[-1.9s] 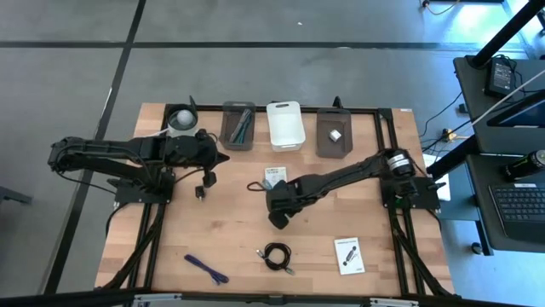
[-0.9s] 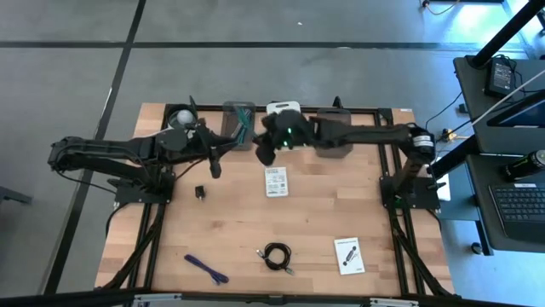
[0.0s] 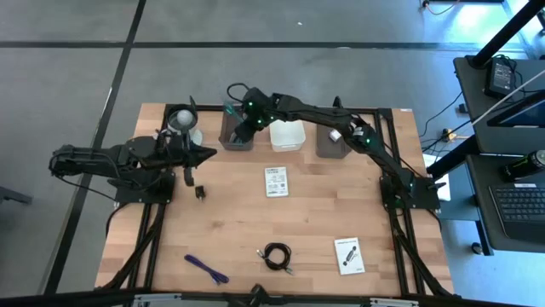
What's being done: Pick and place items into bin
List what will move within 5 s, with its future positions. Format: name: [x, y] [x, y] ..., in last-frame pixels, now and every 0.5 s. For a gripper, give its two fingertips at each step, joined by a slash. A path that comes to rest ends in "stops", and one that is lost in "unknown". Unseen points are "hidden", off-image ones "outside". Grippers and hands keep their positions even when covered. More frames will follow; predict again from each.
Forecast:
teal bundled cable: [236, 116] [237, 127] [237, 132] stops
robot's left gripper: [217, 151]/[217, 151] [215, 150]/[215, 150] [215, 150]/[215, 151] [224, 153]/[224, 153] [233, 157]/[233, 158] [244, 165]/[244, 165] [268, 168]/[268, 168] [268, 171]/[269, 172] [268, 175]/[268, 175] [265, 180]/[266, 181] [268, 187]/[269, 187]
robot's right gripper: [243, 131]/[244, 131] [243, 132]/[245, 131] [246, 131]/[251, 127] [260, 143]/[264, 139] [272, 171]/[272, 171] [299, 185]/[299, 185] [309, 184]/[309, 183] [299, 176]/[300, 175] [288, 187]/[290, 185] stops

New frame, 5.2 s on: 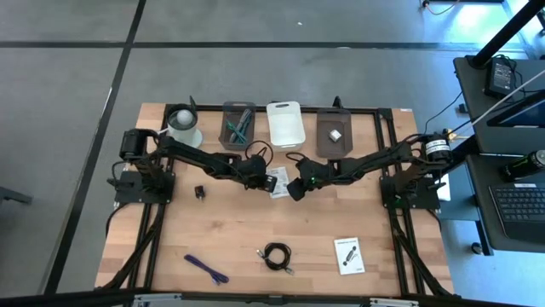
robot's right gripper: [290, 187]/[292, 185] [291, 185]/[294, 184] [291, 184]/[294, 183] [292, 187]/[295, 185] [292, 187]/[295, 185] [292, 190]/[295, 189] [291, 191]/[293, 189] [291, 191]/[293, 189] [291, 190]/[293, 188] [295, 193]/[298, 191] [299, 193]/[301, 192]

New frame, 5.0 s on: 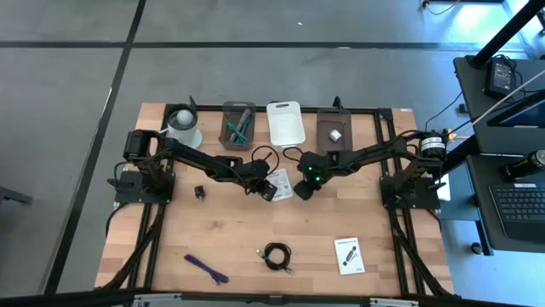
robot's right gripper: [299, 193]/[301, 192] [299, 196]/[304, 191] [296, 185]/[301, 180] [292, 184]/[297, 179] [291, 184]/[297, 179] [291, 184]/[298, 180] [291, 184]/[298, 180] [291, 184]/[297, 180] [285, 186]/[290, 182] stops

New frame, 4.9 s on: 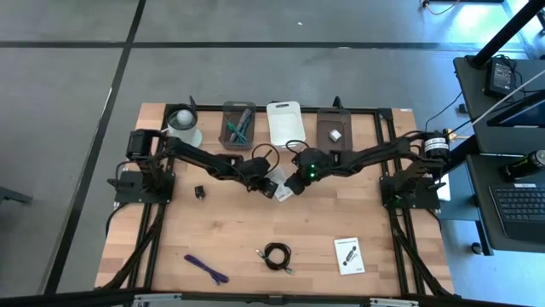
small white printed leaflet: [280, 183] [282, 163] [287, 124] [286, 117] [285, 124] [286, 132] stops
robot's left gripper: [274, 188]/[274, 188] [276, 164]/[276, 165] [258, 162]/[258, 162] [242, 150]/[242, 150] [235, 145]/[235, 145] [233, 146]/[233, 146] [233, 146]/[233, 146] [233, 144]/[237, 147] [235, 154]/[242, 157] [210, 167]/[218, 168] [204, 168]/[213, 168]
robot's right gripper: [285, 186]/[286, 185] [288, 170]/[289, 169] [292, 121]/[293, 121] [284, 122]/[286, 122] [285, 126]/[289, 126] [289, 113]/[298, 114] [307, 132]/[315, 127] [327, 177]/[333, 174] [333, 188]/[337, 185] stops

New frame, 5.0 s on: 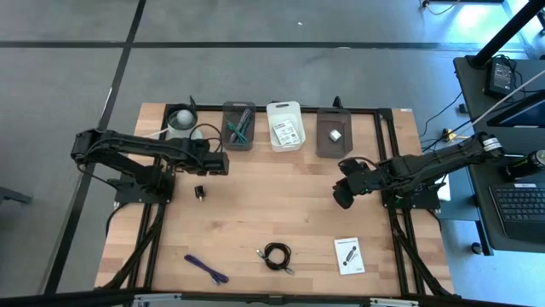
black plug adapter: [199, 192] [199, 192] [199, 192] [199, 192] [199, 192] [200, 192] [210, 189] [251, 168] [272, 149] [289, 144] [288, 141]
robot's left gripper: [204, 168]/[213, 168] [202, 172]/[213, 173] [200, 172]/[215, 172] [192, 185]/[208, 183] [194, 197]/[209, 193] [194, 194]/[206, 191] [201, 195]/[208, 193] [254, 166]/[258, 166] [270, 152]/[272, 151] [288, 145]/[288, 145] [286, 142]/[287, 141]
robot's right gripper: [333, 189]/[337, 185] [333, 189]/[336, 185] [332, 189]/[335, 185] [332, 189]/[336, 185] [332, 189]/[336, 185] [332, 189]/[336, 185] [332, 189]/[336, 185] [331, 186]/[334, 182] [307, 169]/[310, 160] [290, 159]/[298, 139] [284, 155]/[293, 131]

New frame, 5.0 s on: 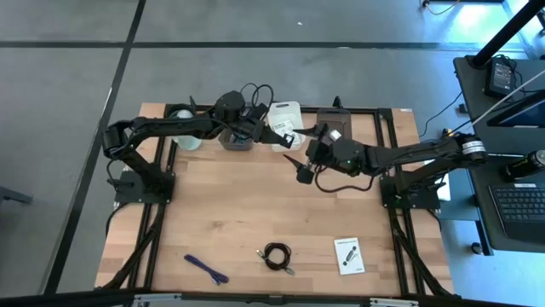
black plug adapter: [288, 141] [288, 141] [288, 140] [288, 140] [291, 135] [318, 116] [323, 114] [322, 124] [321, 131] stops
robot's left gripper: [286, 142]/[287, 141] [286, 142]/[287, 142] [286, 142]/[287, 142] [287, 141]/[287, 141] [285, 135]/[286, 134] [276, 113]/[277, 111] [275, 111]/[276, 110] [277, 119]/[278, 119] [277, 124]/[279, 124] [279, 125]/[280, 126] [282, 120]/[284, 127]
robot's right gripper: [284, 155]/[293, 131] [279, 154]/[288, 131] [280, 150]/[287, 135] [280, 151]/[287, 134] [281, 149]/[288, 133] [308, 120]/[321, 110] [321, 121]/[331, 113] [328, 138]/[330, 127] [322, 140]/[324, 128] [328, 139]/[332, 125] [333, 121]/[340, 113]

